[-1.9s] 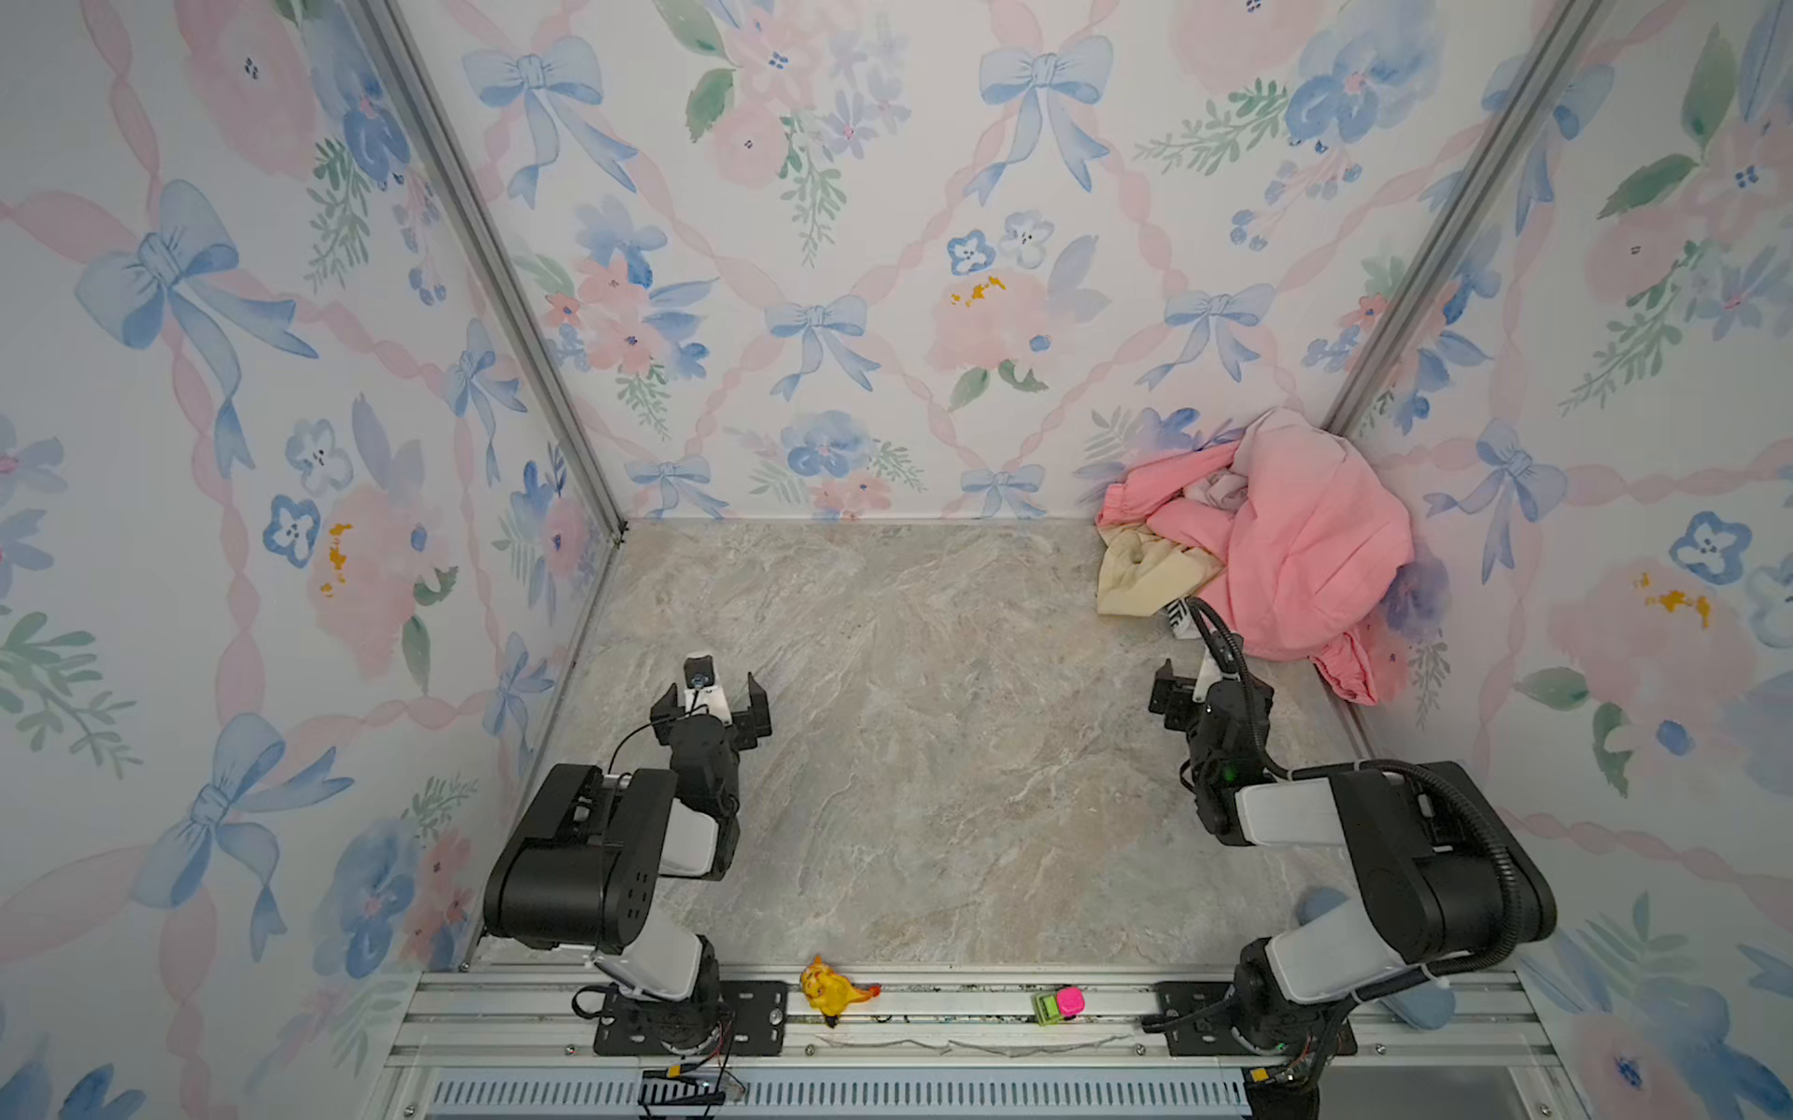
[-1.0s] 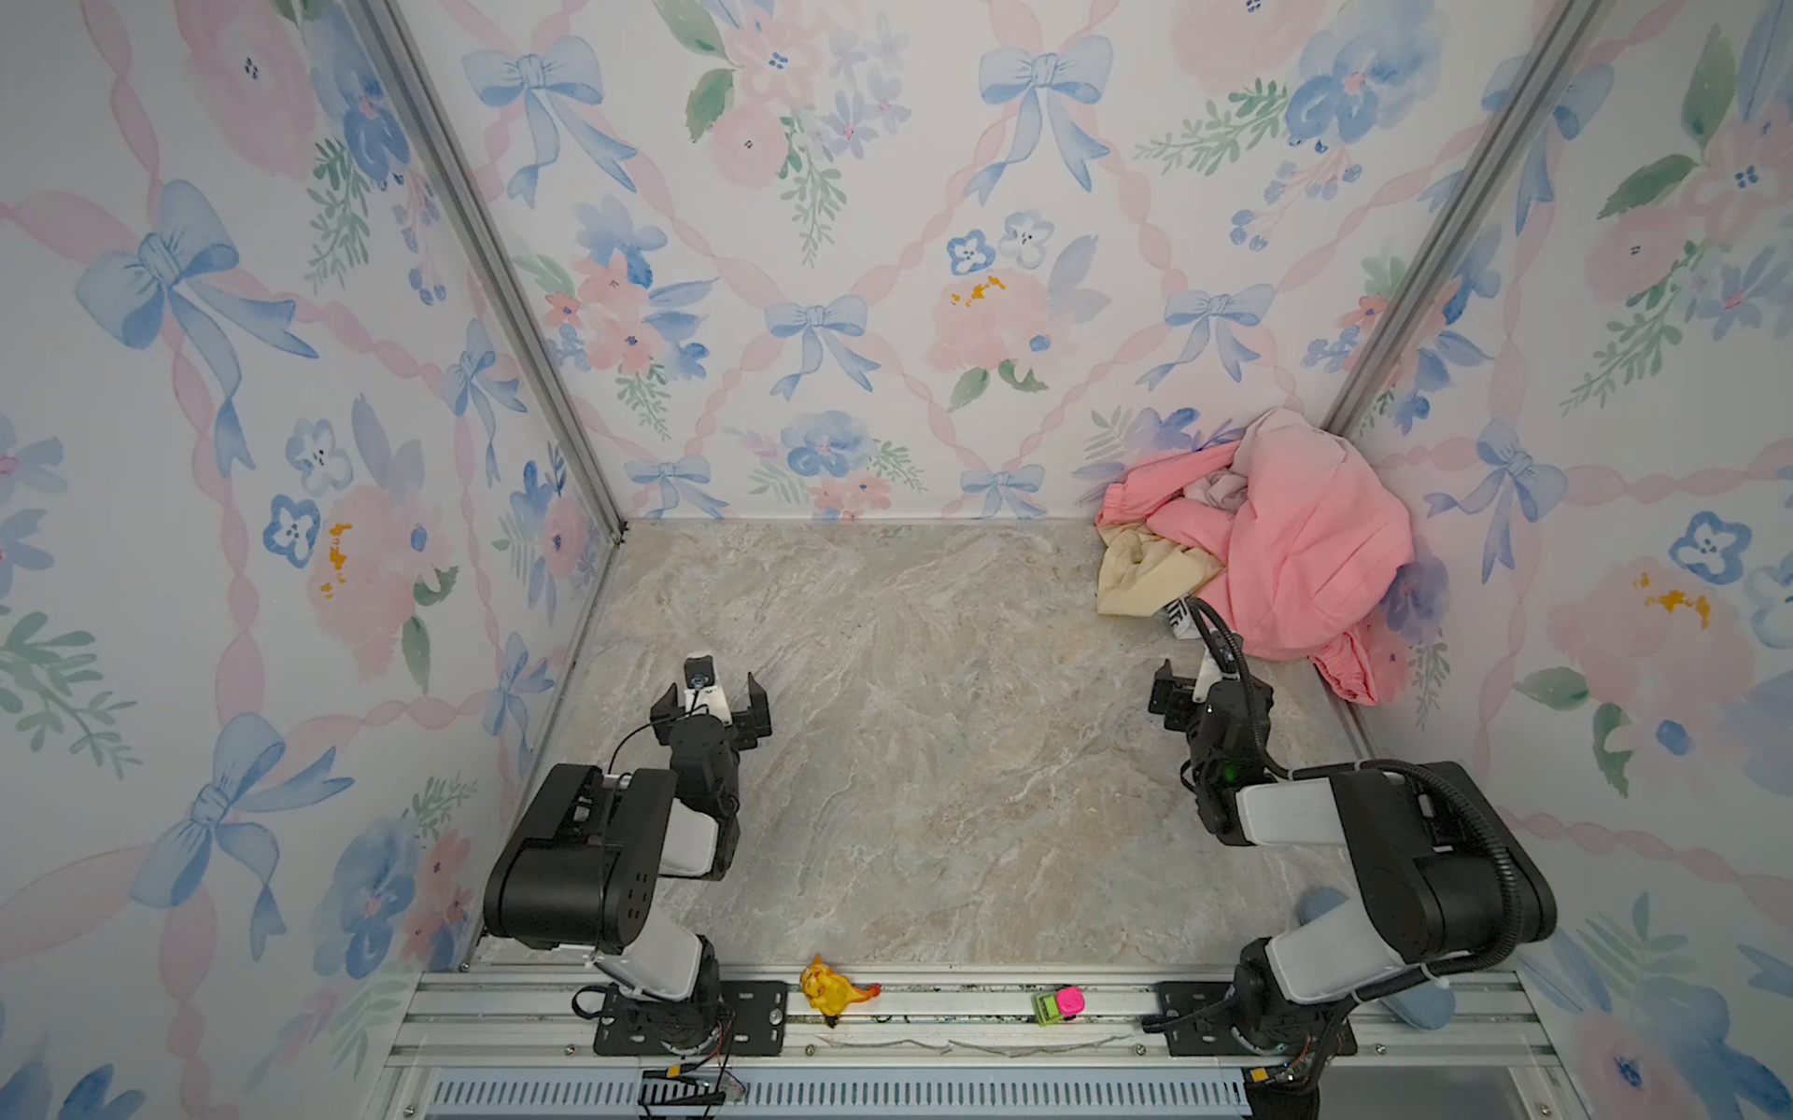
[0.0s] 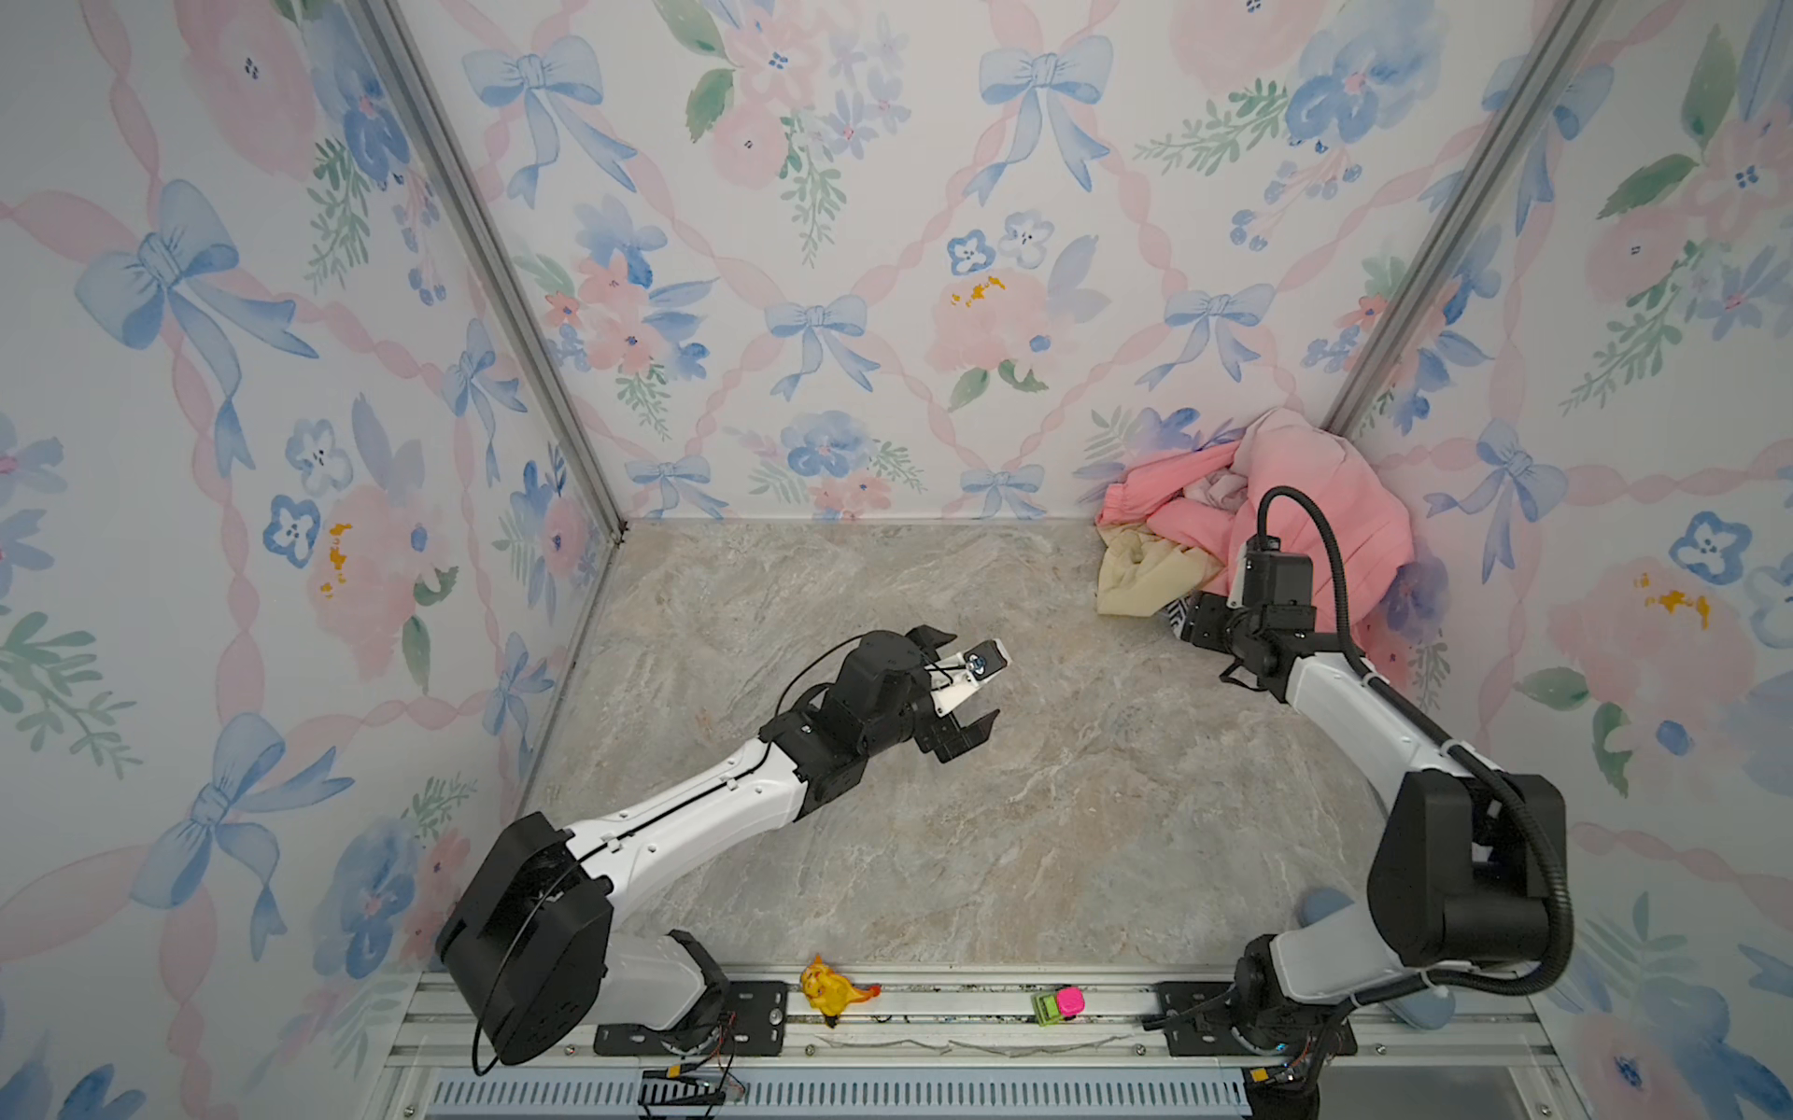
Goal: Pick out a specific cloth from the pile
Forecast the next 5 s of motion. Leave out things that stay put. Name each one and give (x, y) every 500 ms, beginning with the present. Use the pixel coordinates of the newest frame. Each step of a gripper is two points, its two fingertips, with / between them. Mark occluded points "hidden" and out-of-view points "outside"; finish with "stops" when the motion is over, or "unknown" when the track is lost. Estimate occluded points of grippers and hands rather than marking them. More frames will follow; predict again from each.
navy and white striped cloth: (1179, 613) hidden hidden hidden hidden (1200, 538) (1090, 523) (917, 622) (903, 647) stops
robot's left gripper: (955, 639)/(995, 709) (964, 629)/(1004, 700) (964, 629)/(1004, 700) (966, 631)/(1005, 702) (966, 631)/(1005, 703) (964, 629)/(1004, 700) (870, 558)/(929, 620) (794, 536)/(863, 585) (876, 557)/(926, 598) (982, 615)/(1023, 644) (978, 623)/(1016, 646)
robot's right gripper: (1188, 609)/(1240, 621) (1164, 624)/(1200, 633) (1166, 617)/(1195, 625) (1172, 622)/(1190, 626) (1187, 619)/(1189, 619) (1324, 337)/(1327, 338) (1083, 278)/(1085, 278) (879, 481)/(927, 477) (1096, 572)/(1165, 581) (1121, 753)/(1190, 758) (1126, 777)/(1195, 780)

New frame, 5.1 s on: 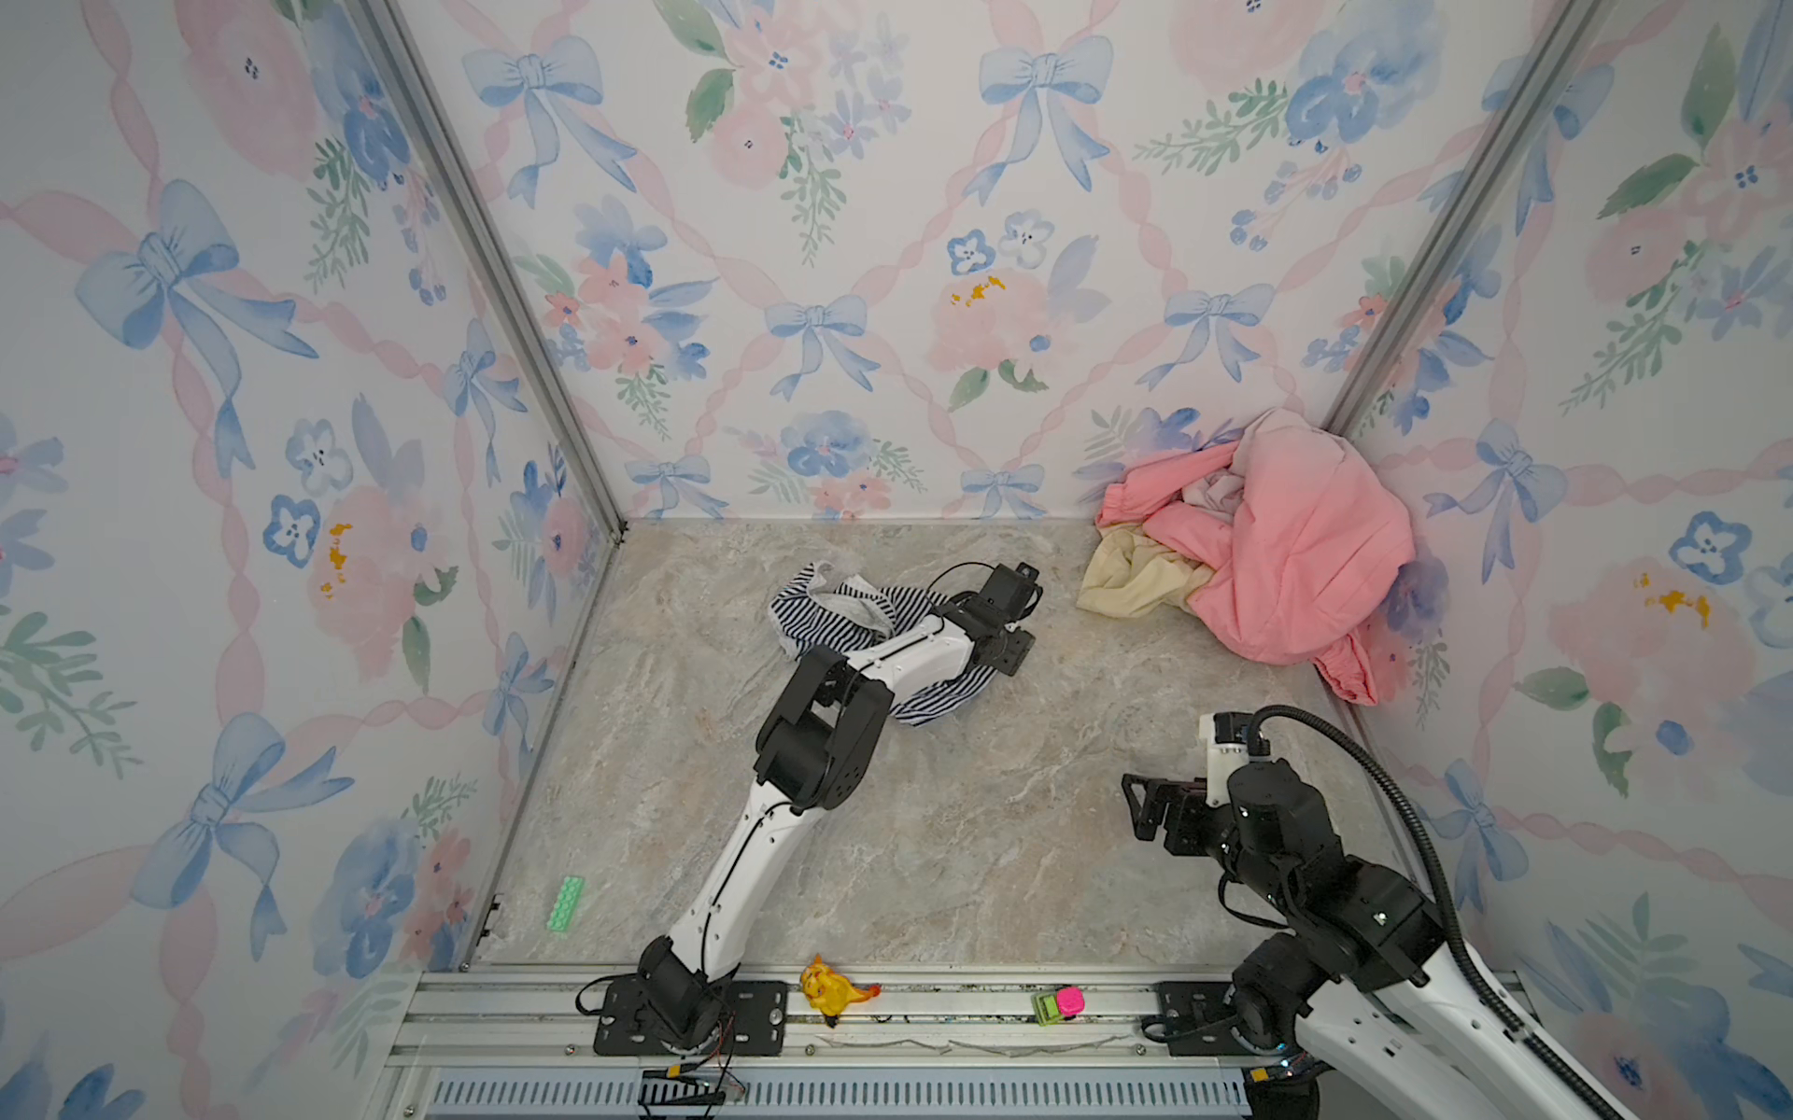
navy and white striped cloth: (891, 641) (871, 641) (854, 629) (834, 625) (828, 631) (827, 631) (829, 624) (805, 580) (765, 549) (723, 577) (793, 658)
robot's left gripper: (978, 625)/(1016, 646) (980, 624)/(981, 625) (863, 503)/(865, 503) (752, 592)/(753, 592) (731, 614)/(769, 612) (774, 608)/(834, 618) (800, 620)/(835, 626) (795, 590)/(798, 590) (735, 544)/(739, 544) (731, 567)/(733, 566) (800, 652)/(802, 652)
robot's right gripper: (1123, 780)/(1191, 784) (1073, 786)/(1141, 776) (1044, 790)/(1112, 776) (1015, 794)/(1081, 774) (1007, 792)/(1074, 771) (999, 798)/(1066, 776) (1015, 790)/(1083, 770) stops

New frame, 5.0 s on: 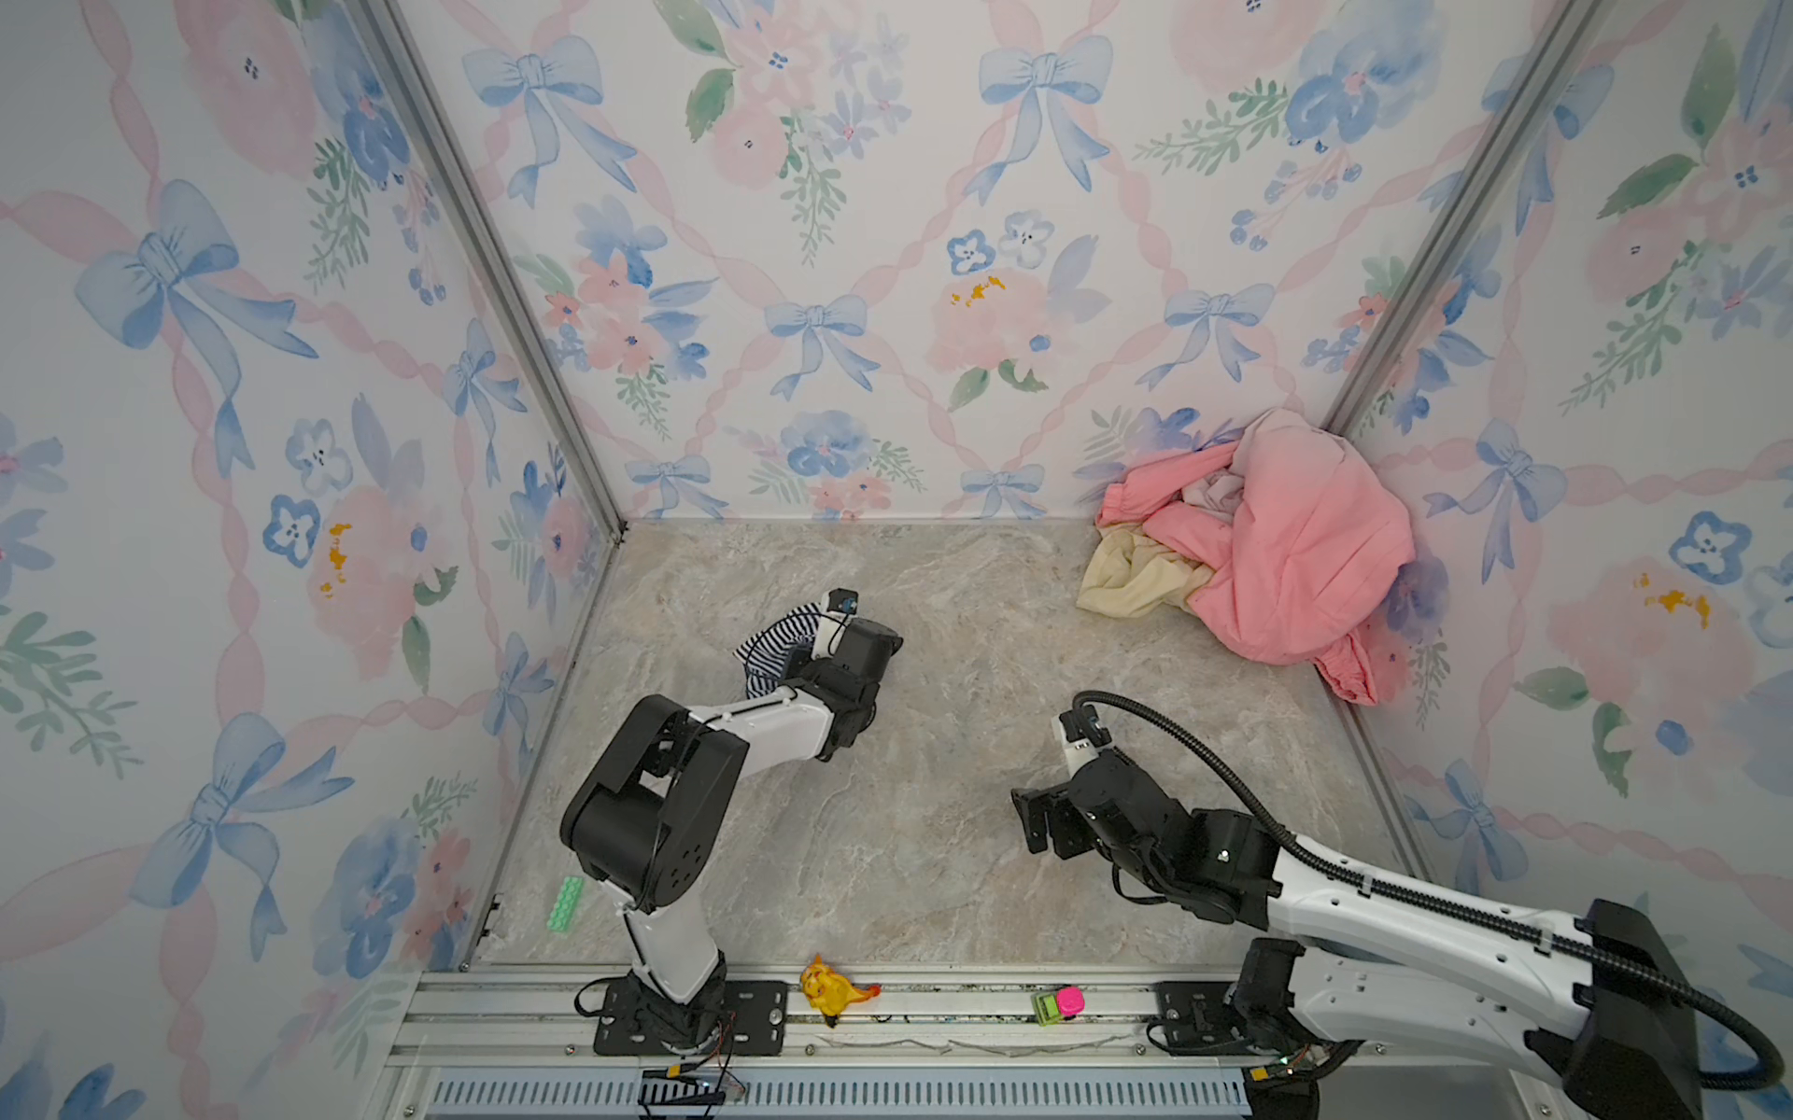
navy and white striped cloth: (793, 658) (824, 706) (825, 707) (825, 709) (826, 711) (822, 698) (817, 686) (759, 602) (704, 537) (722, 568) (762, 594)
robot's left gripper: (800, 652)/(802, 652) (811, 710)/(813, 710) (799, 704)/(855, 708) (785, 725)/(852, 705) (824, 716)/(857, 655) (804, 726)/(836, 673) (804, 702)/(814, 692) (789, 637)/(795, 634) (709, 527)/(715, 527) (740, 584)/(746, 587) (755, 606)/(762, 607)

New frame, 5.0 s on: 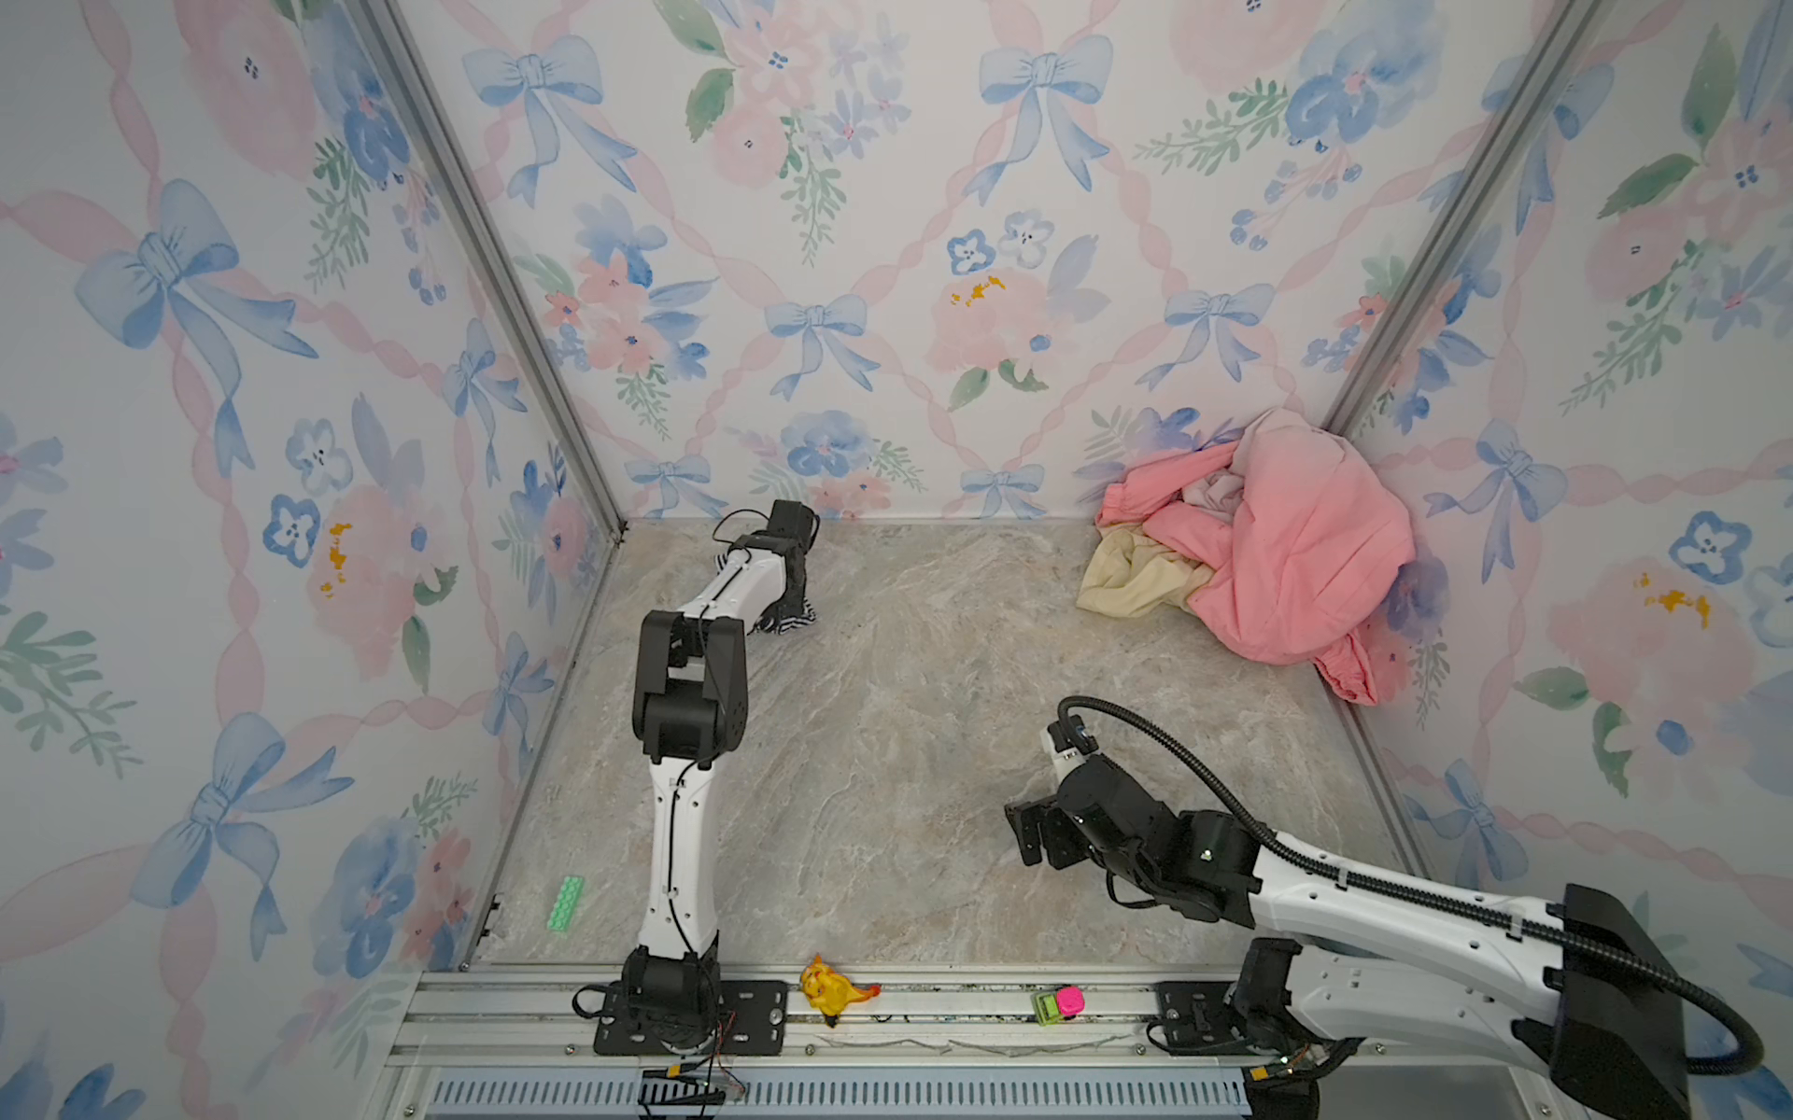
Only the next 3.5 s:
robot's left gripper: (755, 606)/(762, 607) (737, 613)/(744, 613) (729, 608)/(736, 607) (710, 596)/(747, 593) (691, 578)/(744, 571) (655, 573)/(732, 552) (631, 763)/(703, 732) (649, 714)/(718, 691)
robot's right gripper: (1007, 812)/(1073, 787) (1010, 810)/(1077, 786) (1019, 808)/(1087, 786) (1019, 808)/(1087, 785) (1022, 802)/(1089, 780) (1099, 716)/(1167, 712) (1177, 733)/(1251, 750) (1169, 713)/(1244, 719)

